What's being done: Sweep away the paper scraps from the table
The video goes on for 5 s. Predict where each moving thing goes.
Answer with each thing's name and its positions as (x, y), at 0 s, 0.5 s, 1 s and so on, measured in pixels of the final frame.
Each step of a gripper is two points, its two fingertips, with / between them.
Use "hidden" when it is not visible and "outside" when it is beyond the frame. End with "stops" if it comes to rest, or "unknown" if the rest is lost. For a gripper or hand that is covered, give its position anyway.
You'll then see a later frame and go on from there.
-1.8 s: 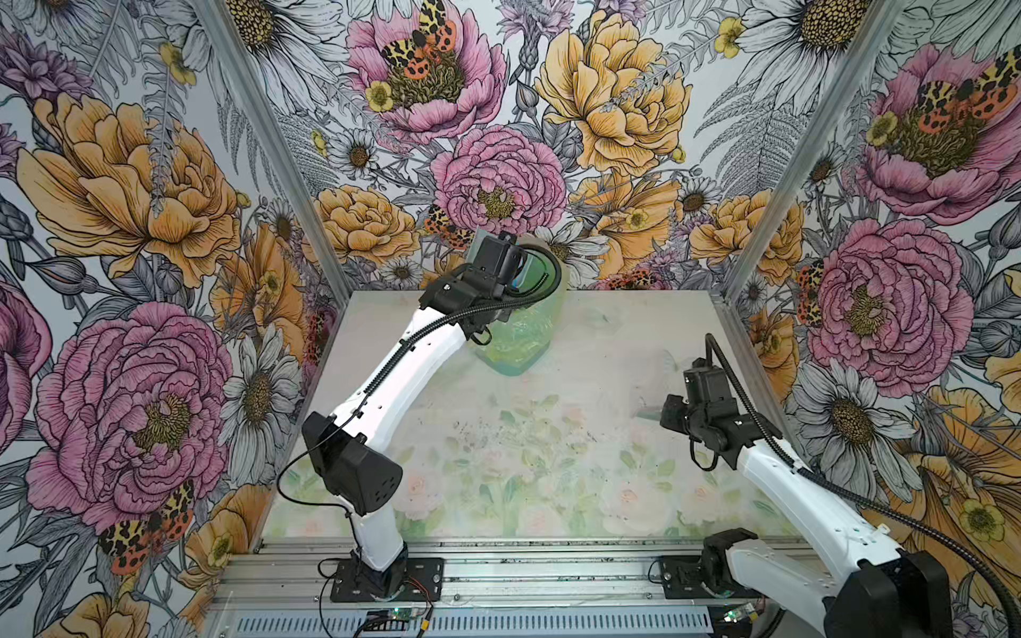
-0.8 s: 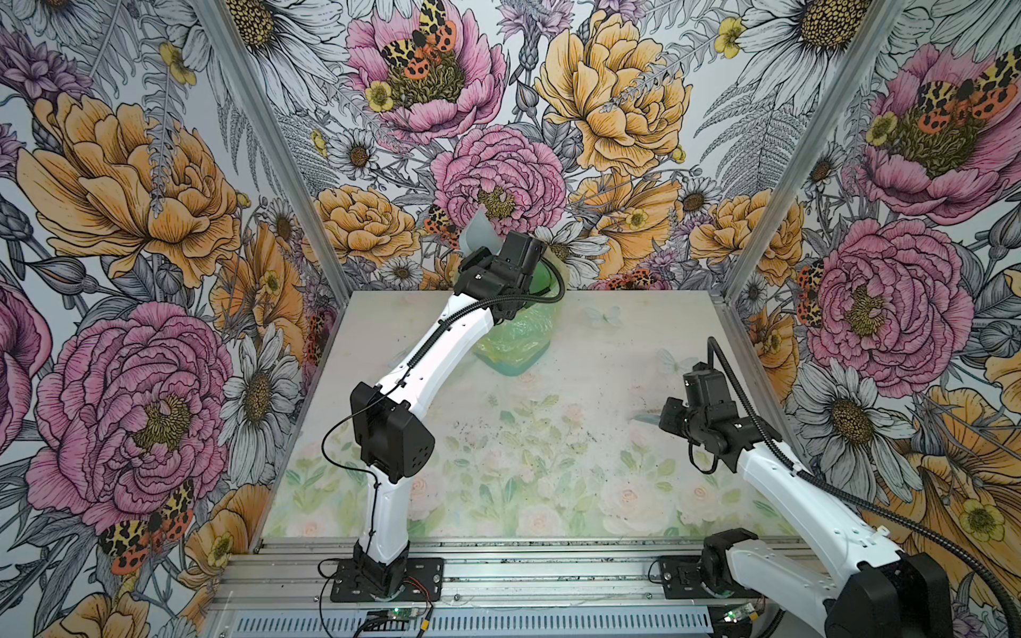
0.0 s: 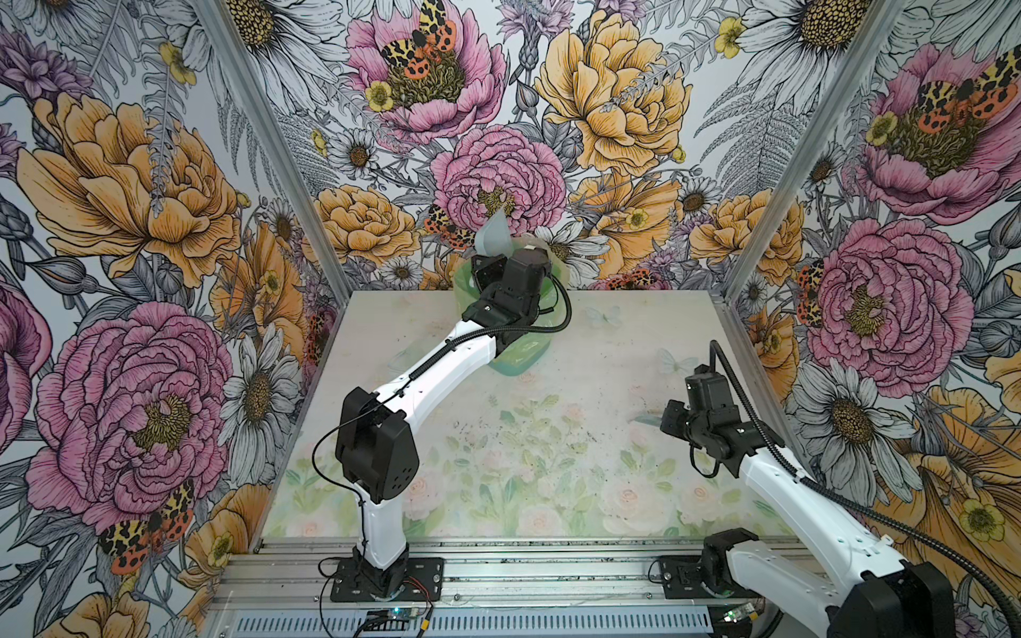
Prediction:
grey-blue dustpan: (493, 238) (495, 230) (493, 220) (517, 229) (556, 283) (594, 338) (606, 382) (594, 399) (576, 405) (567, 404) (565, 404)
small grey-blue brush: (660, 421) (660, 421) (660, 421) (662, 420) (667, 418) (672, 415) (679, 406) (682, 394) (678, 395) (665, 396) (656, 394)
robot's left gripper: (474, 257)/(477, 264) (475, 250)/(477, 258) (470, 239)/(473, 246) (491, 231)/(498, 239) (547, 288)/(554, 296) (576, 359)/(583, 366) (583, 403)/(590, 409) (578, 417)/(586, 421) (570, 426)/(578, 428) (563, 420)/(570, 422) (557, 419)/(566, 421)
robot's right gripper: (667, 415)/(674, 417) (667, 415)/(674, 417) (667, 415)/(674, 417) (668, 415)/(674, 417) (670, 413)/(676, 416) (681, 408)/(688, 411) (690, 401)/(697, 403) (692, 388)/(699, 391) (684, 390)/(690, 393) (670, 391)/(677, 393) (662, 387)/(668, 390)

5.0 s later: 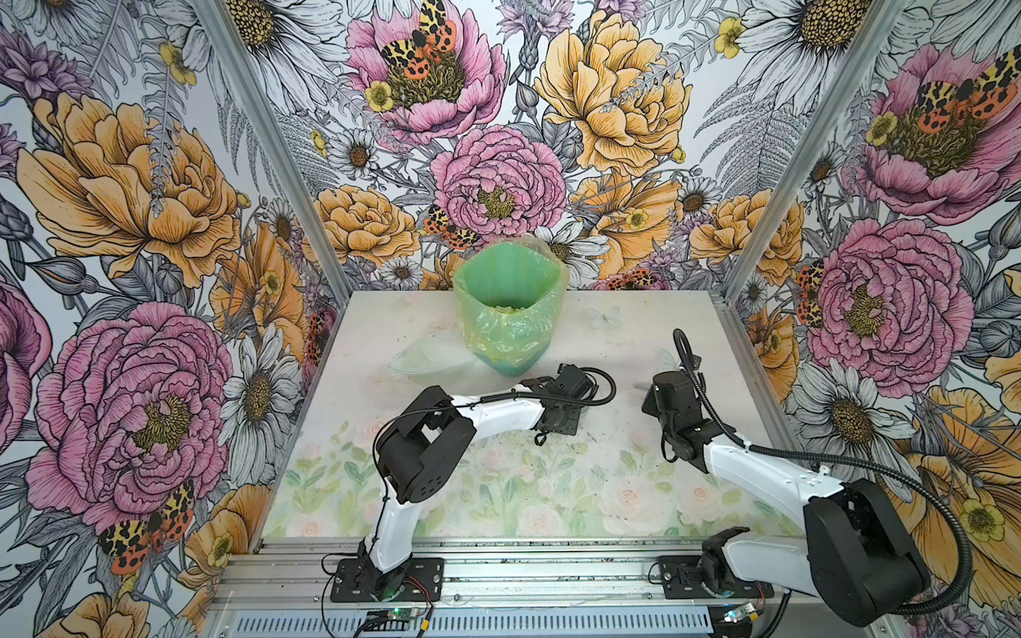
small grey-blue brush: (656, 394) (648, 399) (644, 408) (643, 416) (642, 423) stops
robot's left gripper: (557, 419)/(566, 421) (556, 418)/(568, 421) (555, 416)/(569, 419) (557, 415)/(571, 419) (568, 405)/(583, 411) (527, 384)/(548, 390) (447, 369)/(494, 373) (419, 372)/(465, 375) (393, 370)/(439, 370) (389, 371)/(433, 372) (382, 370)/(425, 369)
robot's right gripper: (661, 388)/(667, 390) (650, 389)/(657, 391) (648, 396)/(654, 398) (646, 407)/(654, 410) (642, 421)/(655, 426) (644, 416)/(657, 419) (639, 395)/(653, 397) (646, 372)/(661, 371) (666, 367)/(682, 367) (662, 368)/(678, 367) (677, 371)/(692, 372)

